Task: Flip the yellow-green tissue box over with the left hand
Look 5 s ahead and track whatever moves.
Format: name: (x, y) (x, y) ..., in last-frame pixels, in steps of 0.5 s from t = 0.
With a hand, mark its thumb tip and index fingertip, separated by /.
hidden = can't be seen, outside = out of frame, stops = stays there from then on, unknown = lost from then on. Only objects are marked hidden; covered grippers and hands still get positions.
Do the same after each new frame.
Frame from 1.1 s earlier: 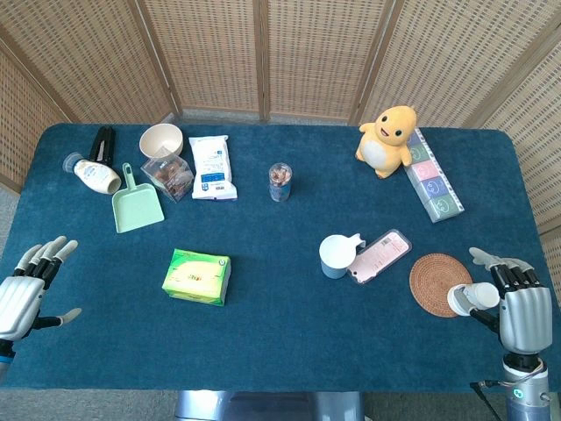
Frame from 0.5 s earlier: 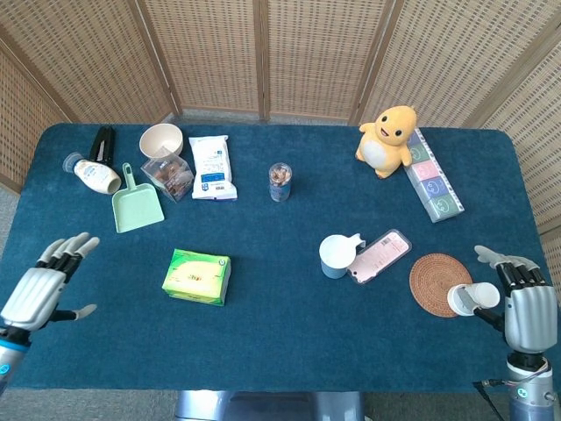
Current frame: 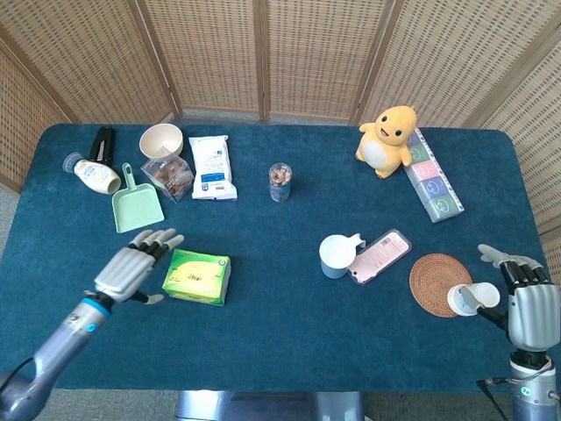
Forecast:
yellow-green tissue box: (197, 277) (200, 277) (201, 290) (182, 303) (181, 307) (187, 296) (195, 275) (197, 263) (197, 263) (197, 263) (198, 268)
left robot hand: (162, 297)/(182, 238) (183, 297)/(207, 253) (193, 307)/(205, 264) (174, 315)/(189, 275) (173, 318)/(192, 280) (175, 306)/(203, 256) (188, 271)/(208, 214) (191, 251)/(209, 190) (172, 282)/(201, 224) (175, 289)/(205, 240) (182, 290)/(205, 251)

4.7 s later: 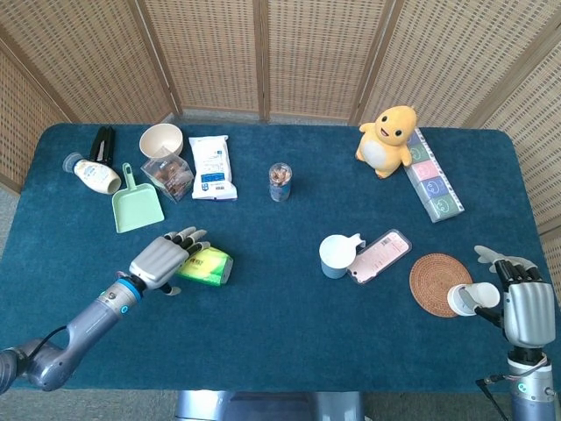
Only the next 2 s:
yellow-green tissue box: (197, 263) (198, 272) (190, 293) (192, 269) (193, 266)
left robot hand: (180, 290)/(209, 245) (184, 289)/(203, 254) (178, 306)/(194, 270) (179, 275)/(200, 223) (139, 277)/(155, 216)

